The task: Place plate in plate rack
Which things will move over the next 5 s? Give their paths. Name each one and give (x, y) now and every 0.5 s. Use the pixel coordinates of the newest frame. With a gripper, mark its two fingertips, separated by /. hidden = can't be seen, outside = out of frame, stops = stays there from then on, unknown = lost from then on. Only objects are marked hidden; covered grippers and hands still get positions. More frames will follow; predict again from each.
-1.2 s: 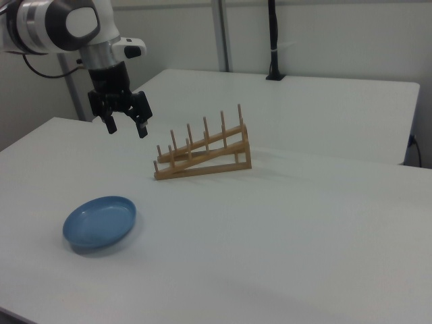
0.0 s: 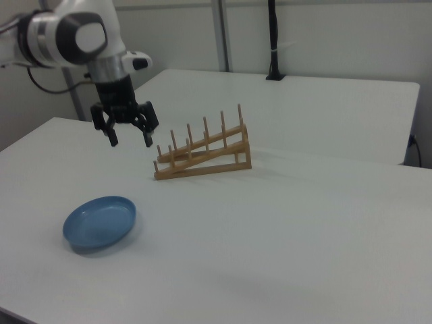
blue plate: (100, 222) (100, 222) (100, 222) (100, 223) (102, 213) (112, 182) (140, 144) (169, 106) (190, 81) (192, 90) (194, 99)
gripper: (149, 145)/(117, 145) (147, 183)/(119, 185) (140, 211)/(126, 213) (143, 218)/(130, 220) (138, 215)/(136, 215) (140, 168)/(139, 168) (158, 117)/(157, 117) (186, 86)/(185, 86) (198, 83)/(197, 83) (195, 103)/(195, 103) (198, 104)/(197, 104)

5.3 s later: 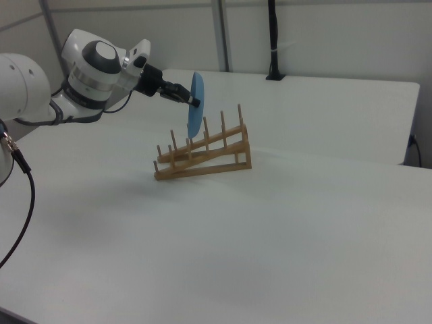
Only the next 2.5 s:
blue plate: (196, 105) (197, 112) (198, 120) (199, 128) stops
gripper: (199, 104)/(198, 104) (201, 110)/(201, 110) (203, 121)/(197, 123) (190, 111)/(179, 109) (163, 120)/(145, 116) (149, 133)/(120, 129)

